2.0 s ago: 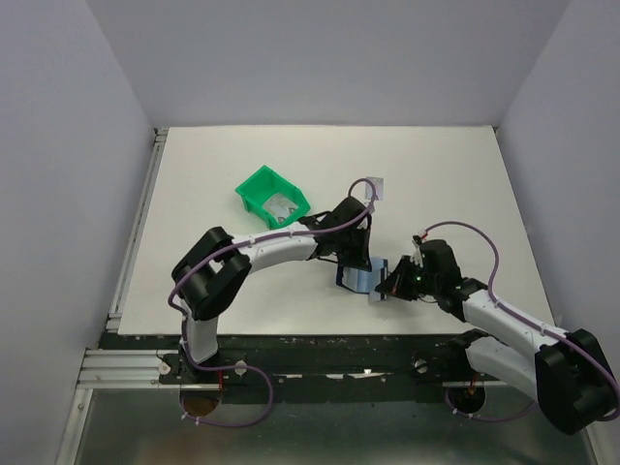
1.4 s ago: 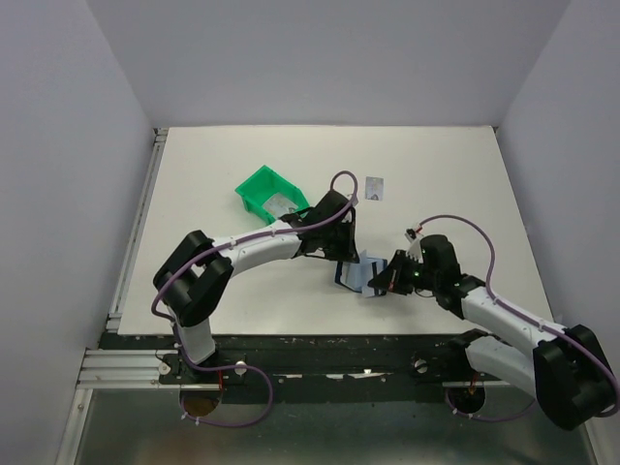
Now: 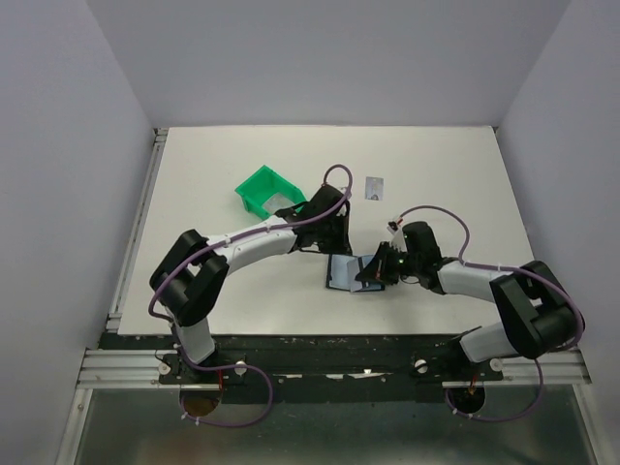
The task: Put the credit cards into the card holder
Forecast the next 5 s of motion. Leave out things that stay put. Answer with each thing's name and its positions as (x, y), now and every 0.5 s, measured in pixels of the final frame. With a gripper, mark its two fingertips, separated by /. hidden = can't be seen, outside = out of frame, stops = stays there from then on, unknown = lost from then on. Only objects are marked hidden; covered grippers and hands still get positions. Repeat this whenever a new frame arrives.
robot's left gripper: (352, 252)/(352, 252) (348, 266)/(348, 266) (348, 266)/(348, 266) (348, 266)/(348, 266) (347, 266)/(347, 266) (348, 266)/(348, 266) (348, 266)/(348, 266) (347, 266)/(347, 266) (346, 267)/(346, 267) (329, 266)/(329, 266) (325, 267)/(325, 267)

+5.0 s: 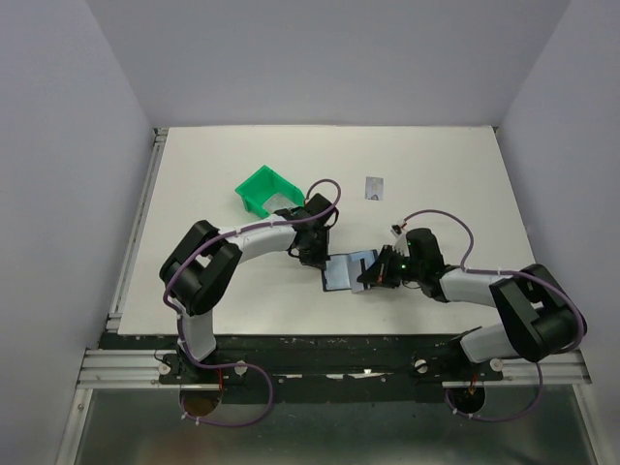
grey card with dark stripe: (359, 275) (358, 272) (355, 272) (352, 271) (350, 269) stops
robot's right gripper: (359, 278)/(359, 278) (358, 275)/(358, 275) (353, 276)/(353, 276) (350, 275)/(350, 275) (348, 271)/(348, 271) (345, 271)/(345, 271) (344, 272)/(344, 272) (343, 270)/(343, 270) (338, 272)/(338, 273) (339, 273)/(345, 275) (347, 270)/(356, 272)

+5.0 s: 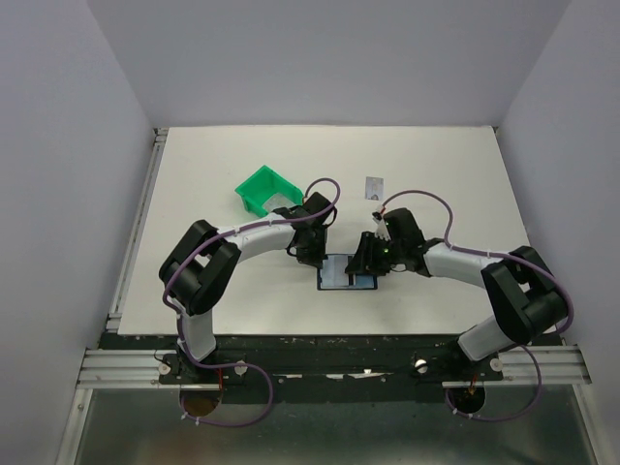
grey card with dark stripe: (346, 270) (342, 270) (335, 271) stops
robot's left gripper: (322, 266)/(322, 266) (322, 266)/(322, 266) (322, 266)/(322, 266) (321, 266)/(321, 266) (321, 265)/(321, 265) (320, 254)/(320, 254) (301, 220)/(301, 220) (303, 206)/(303, 206) (301, 213)/(301, 213) (301, 218)/(301, 218) (300, 219)/(300, 219)
robot's right gripper: (347, 270)/(356, 272) (350, 270)/(351, 270) (343, 272)/(343, 272) (339, 274)/(339, 274) (341, 271)/(346, 272) (354, 259)/(362, 259) (359, 194)/(368, 196) (374, 168)/(385, 172) (363, 159)/(373, 163) (362, 173)/(375, 180) (365, 181)/(378, 187)

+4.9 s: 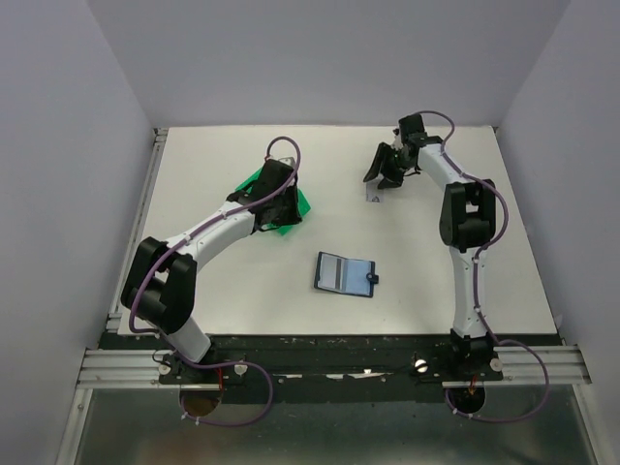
silver patterned credit card: (375, 191) (375, 191) (375, 192) (375, 204) (373, 214) (370, 223) (371, 234) (375, 244) stops
robot's left gripper: (301, 219)/(301, 219) (300, 219)/(300, 219) (298, 223)/(298, 223) (297, 225)/(297, 225) (296, 227)/(296, 227) (294, 232)/(294, 232) stops
robot's right gripper: (365, 181)/(378, 188) (363, 161)/(376, 167) (361, 172)/(375, 180) (361, 188)/(377, 195) (362, 199)/(377, 202) (364, 213)/(377, 213) (362, 227)/(376, 225) (366, 246)/(380, 244) (368, 251)/(382, 250) (366, 225)/(379, 224) (364, 228)/(375, 227)

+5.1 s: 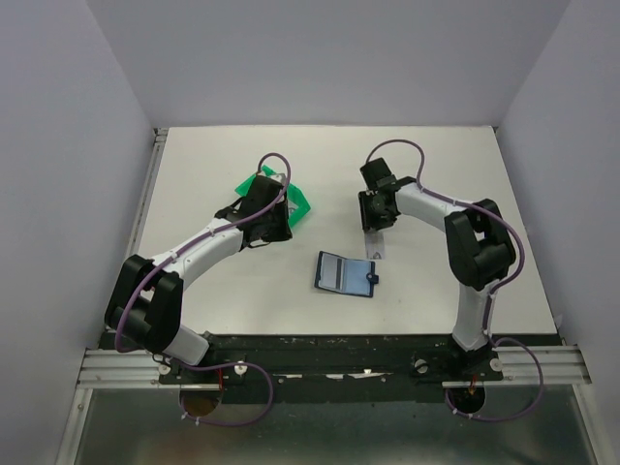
blue card holder: (345, 275) (344, 275) (338, 278) (327, 284) stops
silver patterned credit card: (375, 246) (372, 255) (366, 274) (354, 294) (341, 312) (341, 313) (341, 314) (341, 315) (328, 328) stops
robot's left gripper: (291, 234)/(291, 234) (290, 236)/(290, 236) (288, 238)/(288, 238) (286, 240)/(286, 240) (283, 241)/(283, 241) (283, 244)/(283, 244) (282, 245)/(282, 245) (282, 246)/(282, 246) (281, 250)/(281, 250) stops
robot's right gripper: (365, 231)/(375, 230) (367, 250)/(376, 249) (358, 269)/(367, 268) (350, 293)/(360, 291) (343, 319)/(353, 317) (353, 310)/(361, 307) (343, 300)/(351, 296) (334, 311)/(340, 308) (331, 327)/(336, 324) (329, 337)/(333, 333) (333, 338)/(344, 332)

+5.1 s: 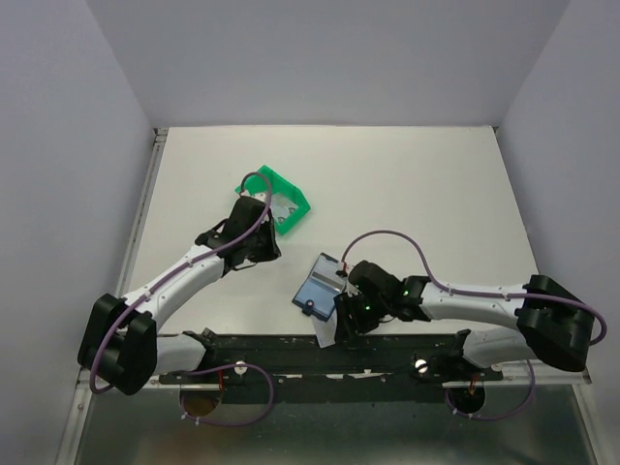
silver patterned credit card: (326, 331) (326, 331) (326, 331) (326, 331) (325, 329) (325, 320) (313, 339) (318, 300) (323, 257) stops
robot's left gripper: (280, 252)/(280, 252) (283, 255)/(283, 255) (284, 255)/(284, 255) (284, 256)/(284, 256) (285, 256)/(285, 256) (286, 253)/(286, 253) (284, 250)/(284, 250) (285, 242)/(298, 240) (292, 243)/(302, 240) (309, 247)/(314, 247) (318, 250)/(318, 250)
robot's right gripper: (336, 339)/(348, 334) (342, 338)/(354, 342) (334, 336)/(344, 341) (331, 338)/(337, 341) (334, 334)/(335, 334) (333, 326)/(333, 326) (326, 347)/(326, 347) (323, 312)/(323, 312) (331, 270)/(331, 270) (328, 271)/(328, 271) (333, 275)/(336, 273)

